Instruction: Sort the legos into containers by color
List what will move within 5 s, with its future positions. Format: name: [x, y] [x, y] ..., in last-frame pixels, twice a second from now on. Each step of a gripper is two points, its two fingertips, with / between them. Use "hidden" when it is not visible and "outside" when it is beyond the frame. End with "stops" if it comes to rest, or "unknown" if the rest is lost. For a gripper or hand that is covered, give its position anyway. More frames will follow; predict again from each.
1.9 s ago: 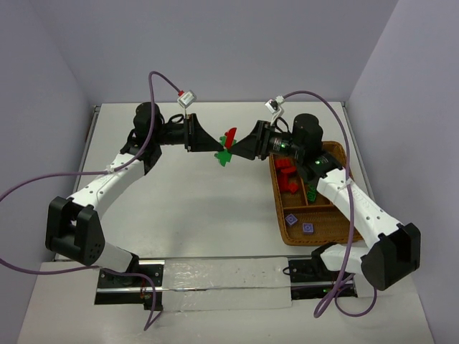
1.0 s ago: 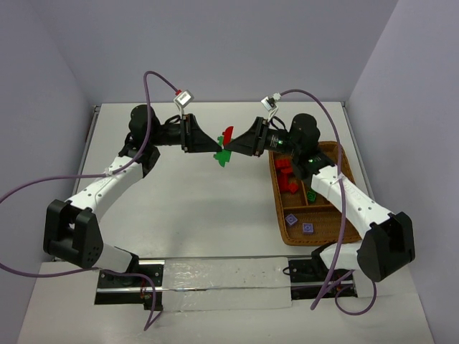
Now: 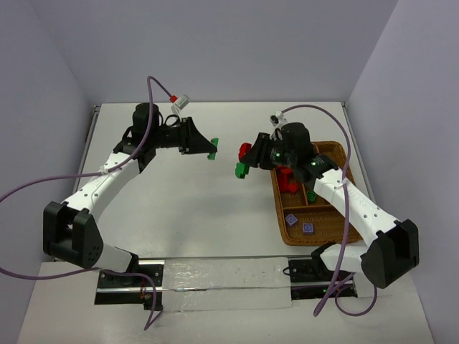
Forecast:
green rectangular lego: [213, 148] [212, 145] [212, 153] [220, 175] [226, 177] [229, 169] [229, 170] [247, 161] [300, 156] [307, 174] hidden
red curved lego: [245, 152] [242, 176] [248, 186] stops
green flat lego plate: [247, 165] [247, 186] [252, 195] stops
green rounded lego: [240, 171] [243, 192] [249, 201] stops
robot's left gripper: [215, 149]/[217, 148] [213, 146]/[217, 145] [210, 150]/[215, 148] [217, 180]/[224, 179] [227, 174]/[233, 172] [228, 169]/[233, 165] [228, 169]/[234, 165] [218, 167]/[235, 152] [207, 155]/[225, 142] [223, 175]/[244, 171] [228, 184]/[248, 182]
robot's right gripper: [241, 160]/[248, 160] [242, 182]/[250, 183] [238, 185]/[257, 186] [246, 173]/[263, 174] [239, 169]/[254, 171] [233, 170]/[247, 173] [228, 169]/[236, 172] [234, 169]/[236, 170] [303, 164]/[305, 165] [311, 176]/[314, 177] [301, 163]/[318, 171]

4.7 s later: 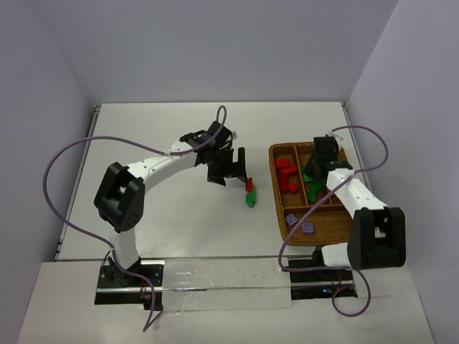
red curved lego: [249, 185] [249, 185] [249, 185] hidden hidden [235, 170] [234, 170] [234, 170] [225, 166] [218, 164] [218, 162]
green flat lego plate: [254, 195] [254, 195] [254, 195] hidden hidden [239, 179] [238, 179] [238, 178] [243, 186] [248, 195] [251, 195]
green rounded lego: [250, 201] [250, 201] [250, 201] [250, 201] hidden [237, 185] [235, 184] [235, 183] [240, 191] [246, 199] [247, 201]
robot's left gripper: [226, 184]/[246, 182] [233, 185]/[251, 183] [211, 179]/[228, 172] [198, 170]/[215, 161] [201, 170]/[218, 160] [225, 168]/[238, 159] [230, 171]/[240, 166] [234, 171]/[237, 169] [226, 172]/[231, 169] [216, 165]/[221, 161] [216, 164]/[221, 161]
robot's right gripper: [309, 172]/[312, 173] [300, 157]/[317, 166] [254, 181]/[272, 183] [241, 201]/[260, 200] [244, 197]/[252, 197] [234, 188]/[241, 186] [234, 188]/[241, 186] [233, 187]/[241, 185] [236, 190]/[243, 190] [241, 201]/[257, 201] [231, 180]/[248, 177]

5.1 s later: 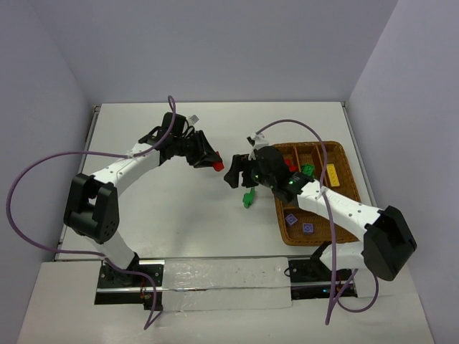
red curved lego: [217, 162] [217, 161] [217, 161] [217, 161] [246, 171] [287, 185] [295, 195] stops
robot's left gripper: [216, 164]/[221, 160] [216, 163]/[221, 160] [215, 164]/[220, 160] [215, 163]/[220, 159] [210, 163]/[225, 153] [217, 171]/[234, 166] [224, 184]/[243, 183] [210, 176]/[229, 171] [196, 176]/[215, 168] stops
robot's right gripper: [225, 177]/[242, 174] [212, 164]/[223, 163] [211, 164]/[221, 163] [213, 164]/[218, 163] [227, 168]/[232, 168] [286, 166]/[291, 168] [287, 177]/[302, 181] [255, 177]/[271, 179] [246, 186]/[256, 187] [248, 187]/[258, 188] [249, 187]/[249, 187]

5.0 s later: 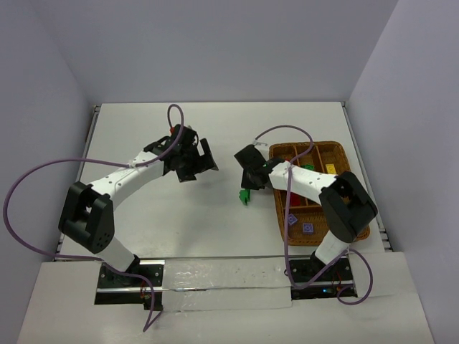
green flat lego plate: [247, 193] [240, 183] [236, 180] [236, 181] [235, 179] [236, 178] [263, 174] [294, 175] [314, 184] [316, 189] [316, 190]
green rounded lego: [244, 197] [236, 187] [232, 184] [232, 186] [231, 184] [229, 183] [227, 178] [227, 173] [235, 172] [251, 167] [287, 150]
robot's left gripper: [197, 178]/[217, 169] [217, 194]/[231, 187] [229, 188]/[237, 182] [228, 182]/[234, 177] [229, 181]/[235, 177] [231, 180]/[233, 177] [226, 178]/[229, 176] [224, 166]/[229, 164] [235, 167]/[241, 166] [250, 163]/[256, 163] [288, 146]/[294, 144]
robot's right gripper: [248, 185]/[248, 185] [241, 175]/[241, 175] [235, 170]/[235, 170] [236, 171]/[236, 171] [234, 171]/[234, 171] [235, 169]/[235, 169] [254, 168]/[254, 168] [303, 163]/[303, 163] [320, 172]/[320, 172] [311, 171]/[326, 179] [324, 153]/[341, 164]

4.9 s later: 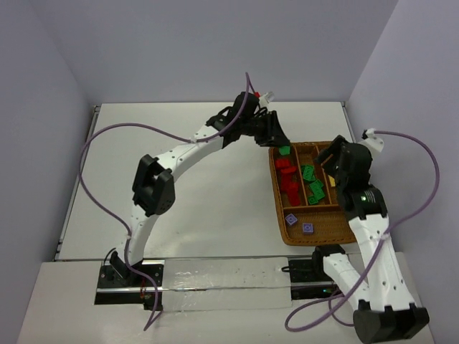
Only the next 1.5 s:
green rounded lego: [285, 149] [298, 153] [308, 161] [310, 171]
robot's left gripper: [283, 145]/[289, 144] [300, 151]/[305, 148] [310, 160]/[314, 157] [308, 160]/[321, 153]
robot's right gripper: [323, 152]/[339, 163] [314, 159]/[331, 169] stops

